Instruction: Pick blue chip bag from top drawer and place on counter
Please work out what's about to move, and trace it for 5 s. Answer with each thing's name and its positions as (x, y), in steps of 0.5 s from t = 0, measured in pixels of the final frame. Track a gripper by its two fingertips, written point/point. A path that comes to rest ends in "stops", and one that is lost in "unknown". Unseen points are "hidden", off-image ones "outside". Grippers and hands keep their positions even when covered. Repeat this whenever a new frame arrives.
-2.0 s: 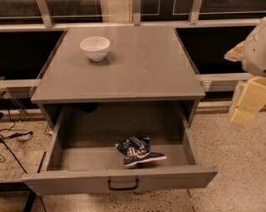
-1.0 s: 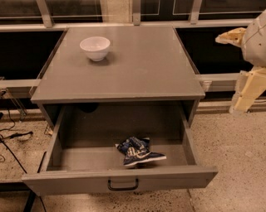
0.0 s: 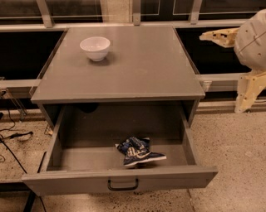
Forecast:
robot gripper: (199, 38)/(238, 112) (191, 48)/(243, 112) (182, 58)/(247, 112) (178, 59)/(246, 109) (169, 71)/(237, 114) (158, 87)/(223, 124) (148, 103)/(210, 136) (142, 111)/(200, 140) (135, 118)/(189, 144) (129, 125)/(180, 148) (124, 132)/(174, 151)

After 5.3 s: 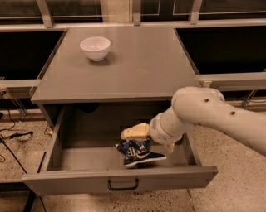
blue chip bag: (139, 152) (139, 152) (138, 153) (138, 153) (134, 152) (131, 151) (130, 142) (131, 129) (131, 116) (131, 107) (131, 97)
robot gripper: (121, 136)/(171, 153) (118, 143)/(166, 154) (116, 150)/(161, 156) (117, 155)/(155, 157) (126, 154)/(148, 156) (129, 152)/(145, 155) (130, 143)/(144, 146) (130, 130)/(145, 132) (130, 116)/(145, 119) (130, 103)/(145, 106) (130, 91)/(145, 93)

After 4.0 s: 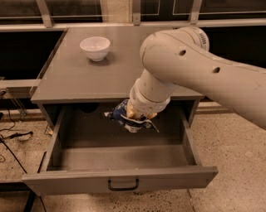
blue chip bag: (131, 116) (131, 107) (131, 97) (131, 83) (132, 59) (131, 61) (131, 63) (130, 66) (130, 67) (130, 68) (133, 71)
robot gripper: (130, 116)/(145, 119) (130, 103)/(145, 106) (130, 91)/(145, 93) (130, 74)/(146, 77) (130, 48)/(147, 53) (131, 53)/(146, 58) (131, 57)/(145, 63) (132, 62)/(144, 67) (131, 63)/(144, 69) (130, 63)/(145, 69) (120, 63)/(153, 73)

